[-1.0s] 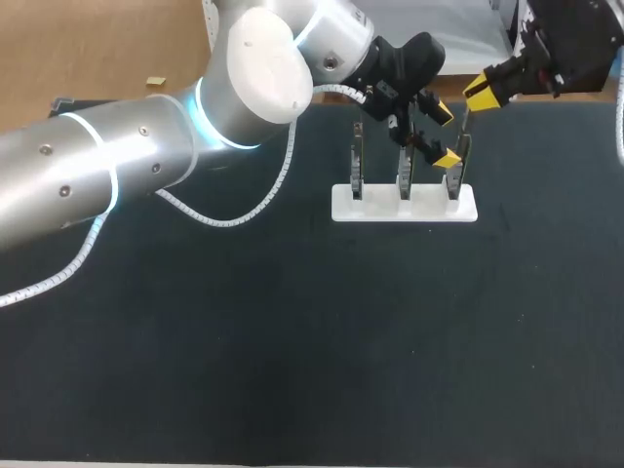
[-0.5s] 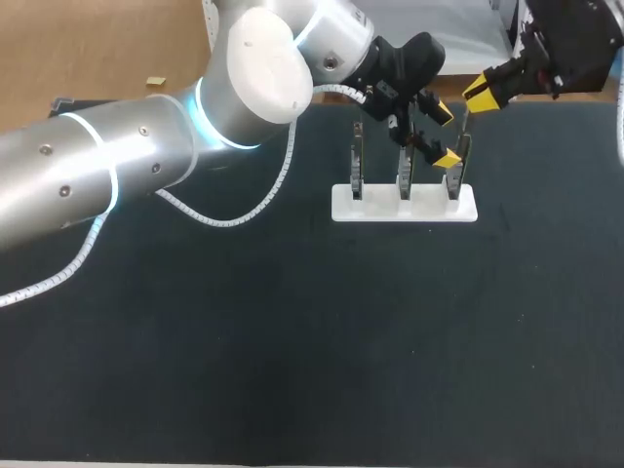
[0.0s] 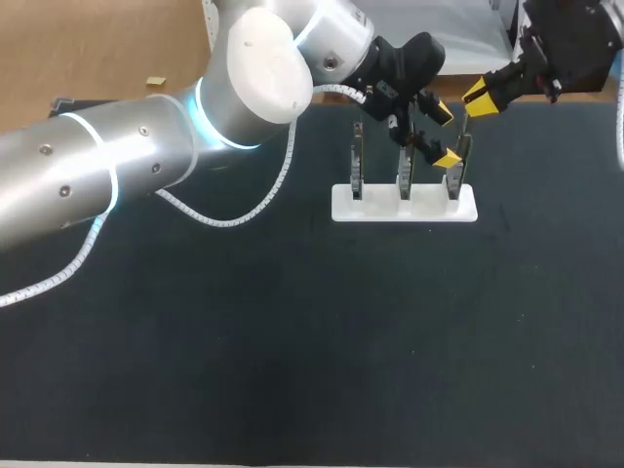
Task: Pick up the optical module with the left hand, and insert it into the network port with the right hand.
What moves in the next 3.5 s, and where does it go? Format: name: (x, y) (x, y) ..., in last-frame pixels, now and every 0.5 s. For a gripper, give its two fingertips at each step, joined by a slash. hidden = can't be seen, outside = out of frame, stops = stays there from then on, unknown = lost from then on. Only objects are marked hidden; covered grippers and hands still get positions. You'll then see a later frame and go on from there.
metal optical module: (464, 137) (464, 138) (464, 138) (464, 138) (464, 143) (462, 150) (462, 155) (461, 157)
robot's right gripper: (468, 111)/(466, 105) (470, 114)/(463, 92) (476, 102)/(468, 79) (468, 94)/(467, 94) (467, 107)/(467, 107) (463, 115)/(463, 114) (464, 120)/(464, 120) (463, 121)/(463, 121)

